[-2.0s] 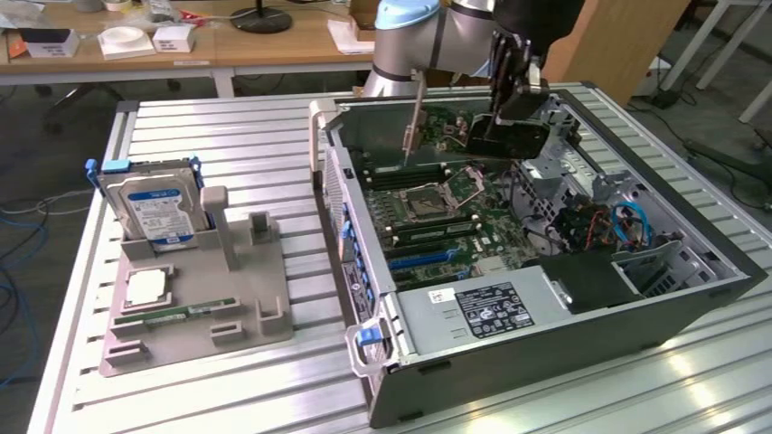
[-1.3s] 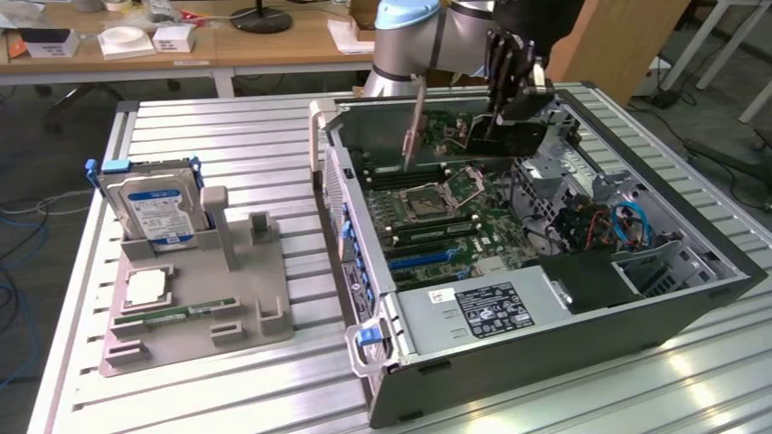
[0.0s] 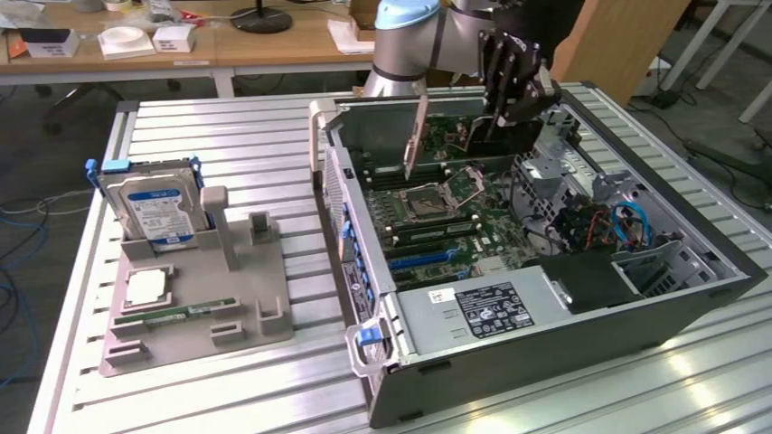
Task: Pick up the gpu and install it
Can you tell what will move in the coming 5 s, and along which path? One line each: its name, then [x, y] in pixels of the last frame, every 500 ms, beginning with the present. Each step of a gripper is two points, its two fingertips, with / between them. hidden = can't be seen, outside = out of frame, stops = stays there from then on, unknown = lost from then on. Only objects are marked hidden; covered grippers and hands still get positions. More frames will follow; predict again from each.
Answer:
graphics card: [474, 136] [473, 139] [472, 142] [471, 145] [470, 148] [469, 151] [469, 155] [467, 158] [466, 161] stops
black two-finger gripper: [499, 141]/[496, 133] [499, 143]/[495, 135] [498, 146]/[494, 137] [497, 149]/[493, 140] [496, 152]/[492, 143] [495, 155]/[491, 146] [493, 158]/[490, 149] [492, 160]/[488, 152] [490, 163]/[486, 155] stops

